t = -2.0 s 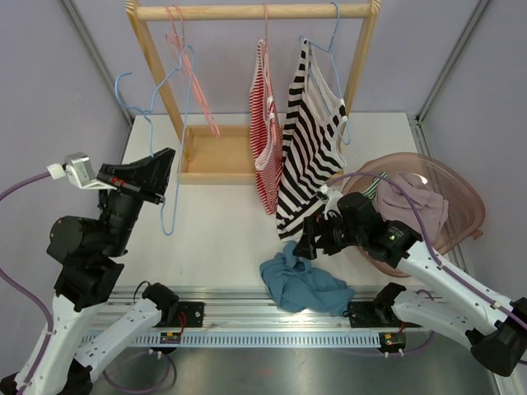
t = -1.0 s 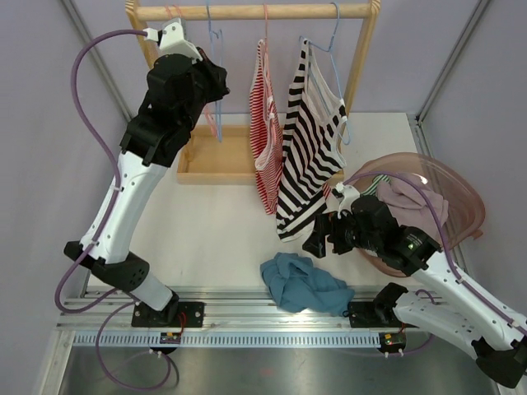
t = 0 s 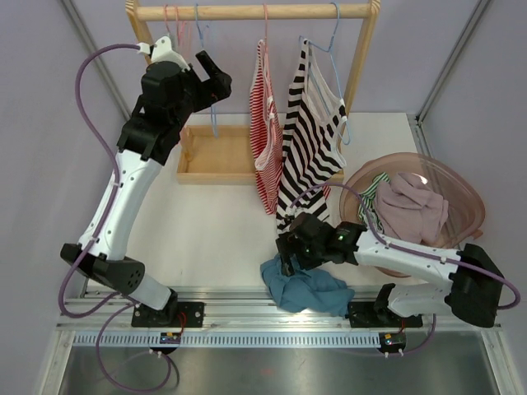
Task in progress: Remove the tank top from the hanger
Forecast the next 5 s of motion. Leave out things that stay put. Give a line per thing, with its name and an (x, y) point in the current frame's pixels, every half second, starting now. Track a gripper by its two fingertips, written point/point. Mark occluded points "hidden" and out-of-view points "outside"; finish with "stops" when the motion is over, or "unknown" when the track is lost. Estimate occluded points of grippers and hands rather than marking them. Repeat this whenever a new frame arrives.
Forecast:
teal tank top: (303, 287) (305, 289) (325, 255) (371, 204) (400, 211) stops
red and white striped tank top: (267, 133) (267, 133) (267, 133) (267, 133) (267, 133) (267, 133) (267, 133) (272, 135) (268, 134) (245, 160) (234, 213)
pink wire hanger: (267, 76) (267, 76) (267, 76) (267, 76) (267, 76) (267, 76) (267, 76) (270, 77) (259, 76) (226, 101) (214, 176)
robot's left gripper: (198, 90)/(227, 77) (144, 102)/(175, 92) (138, 160)/(171, 152) (150, 172)/(183, 166) (154, 137)/(188, 133) (210, 97)/(246, 97) (246, 78)/(278, 80) (270, 77)/(270, 77) (258, 64)/(259, 64) (219, 105)/(220, 105) (208, 193)/(208, 193)
robot's right gripper: (284, 271)/(309, 262) (283, 286)/(294, 281) (311, 232)/(315, 232) (403, 179)/(408, 181) (402, 174)/(432, 189) (371, 166)/(398, 178) (357, 185)/(381, 192) (351, 192)/(374, 198) (350, 193)/(372, 198) (340, 191)/(352, 186) (294, 196)/(303, 188)

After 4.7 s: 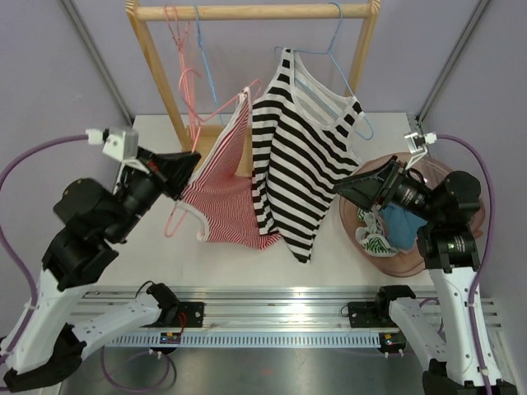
red and white striped tank top: (231, 192) (237, 232) (238, 235) (239, 234) (244, 229) (248, 222) (266, 200) (265, 210) (270, 225) (274, 238) (275, 241)
pink wire hanger: (206, 146) (221, 204) (222, 208) (223, 207) (224, 207) (237, 173) (243, 79) (234, 68) (203, 70) (211, 117) (225, 98)
robot's left gripper: (200, 152)/(200, 152) (211, 208)/(211, 209) (212, 212)/(212, 212) (217, 210)/(217, 210) (216, 213)/(216, 214) (217, 195)/(217, 196) (239, 113)/(239, 113) (235, 103)/(235, 103) (204, 97)/(204, 98) (204, 140)/(205, 140) (221, 107)/(221, 107)
robot's right gripper: (334, 186)/(341, 179) (265, 196)/(281, 189) (258, 181)/(275, 176) (263, 174)/(272, 171) (282, 161)/(282, 161) (283, 157)/(283, 157) (287, 156)/(287, 156) (289, 174)/(289, 174) (304, 215)/(304, 215) (279, 207)/(302, 199) (279, 203)/(302, 196)

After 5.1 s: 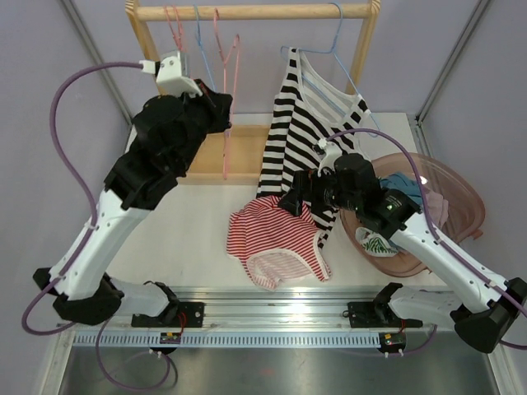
blue wire hanger: (209, 71) (209, 71) (209, 71) (208, 71) (197, 70) stops
red and white striped tank top: (275, 241) (275, 241) (275, 241) (276, 240) (274, 231) (288, 192) (352, 183) (386, 201) (390, 212) stops
pink wire hanger: (228, 89) (230, 82) (233, 75) (232, 73) (232, 72) (228, 75) (225, 73) stops
robot's left gripper: (228, 96)/(228, 96) (228, 59)/(228, 59) (222, 79)/(236, 74) (178, 85)/(211, 75) (153, 129)/(186, 122) (144, 153)/(178, 146) (152, 156)/(183, 152) (180, 147)/(211, 147) (205, 121)/(237, 123) (243, 124)/(277, 127) (301, 94)/(335, 94)
robot's right gripper: (280, 203)/(304, 197) (284, 210)/(307, 203) (270, 229)/(295, 220) (266, 247)/(288, 236) (276, 231)/(276, 231) (287, 186)/(287, 186) (374, 165)/(374, 165) (413, 183)/(413, 183) (390, 190)/(418, 202) (414, 157)/(444, 178) (398, 172)/(429, 188)

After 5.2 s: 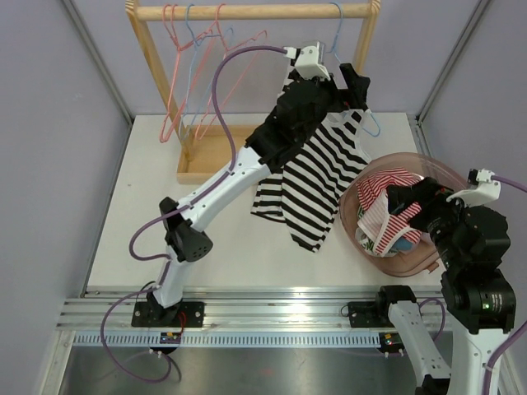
black and white striped tank top: (310, 154) (306, 152) (298, 151) (290, 156) (281, 160) (270, 163) (251, 192) (246, 218) (248, 218) (252, 212) (255, 211)
blue wire hanger: (333, 76) (328, 74) (319, 73) (307, 77) (288, 83) (263, 98) (235, 145) (238, 183) (237, 190) (238, 194) (241, 181)
robot's left gripper: (331, 80)/(365, 77) (337, 80)/(350, 78) (324, 79)/(327, 79) (309, 74)/(309, 73) (289, 69)/(289, 69) (261, 103)/(262, 103) (219, 161)/(219, 161) (226, 196)/(226, 197) (228, 198)/(228, 198) (230, 203)/(230, 203) (229, 205)/(229, 205)
robot's right gripper: (390, 185)/(420, 197) (379, 200)/(408, 207) (377, 201)/(405, 207) (376, 201)/(404, 207) (375, 200)/(404, 205) (362, 192)/(389, 193) (335, 165)/(348, 164) (284, 163)/(303, 161) (278, 159)/(289, 157) (290, 152)/(290, 152) (294, 148)/(294, 148)

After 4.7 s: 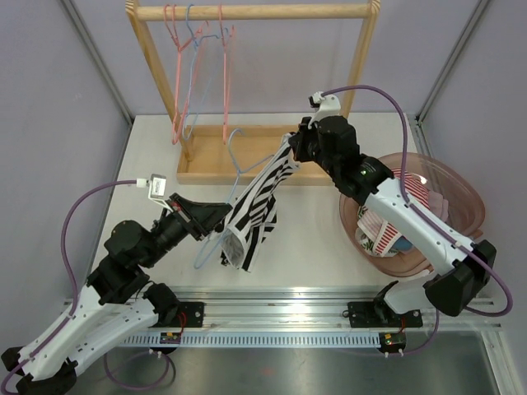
black and white striped tank top: (256, 206) (254, 215) (259, 223) (275, 239) (281, 247) (283, 249) (283, 249) (283, 249) (283, 250) (284, 243) (355, 175)
blue wire hanger: (240, 195) (241, 169) (256, 119) (265, 88) (253, 108) (242, 81) (250, 64) (252, 70) stops
robot's left gripper: (231, 205)/(231, 205) (228, 203)/(228, 203) (252, 150)/(253, 151) (256, 130)/(256, 131) (244, 141)/(244, 141) (240, 71)/(240, 71) (252, 64)/(253, 64) (231, 75)/(256, 66) (176, 93)/(205, 91) (156, 165)/(187, 165) (143, 190)/(178, 189)
robot's right gripper: (292, 140)/(292, 140) (299, 149)/(299, 149) (297, 160)/(297, 160) (296, 185)/(296, 185) (285, 201)/(308, 196) (289, 198)/(314, 194) (288, 202)/(312, 197) (276, 231)/(303, 222) (284, 255)/(309, 246) (300, 234)/(300, 234) (374, 162)/(374, 162)

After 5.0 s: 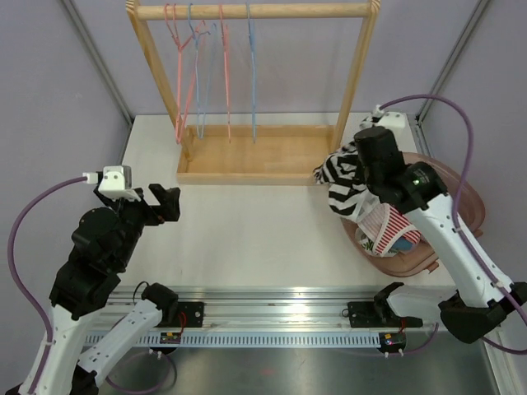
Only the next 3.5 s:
black and white striped tank top: (352, 174) (405, 191) (384, 215) (385, 209) stops
robot's left gripper: (143, 189)/(178, 188) (144, 195)/(179, 193) (135, 198)/(170, 194) (126, 201)/(163, 194) (107, 202)/(146, 193) (98, 214)/(138, 206) (109, 225)/(147, 220) (111, 224)/(149, 219)
robot's right gripper: (367, 165)/(367, 165) (431, 173)/(431, 173) (392, 213)/(393, 213) (389, 181)/(417, 195) (392, 172)/(427, 183) (392, 203)/(430, 206) (396, 211)/(434, 214) (391, 207)/(429, 210)

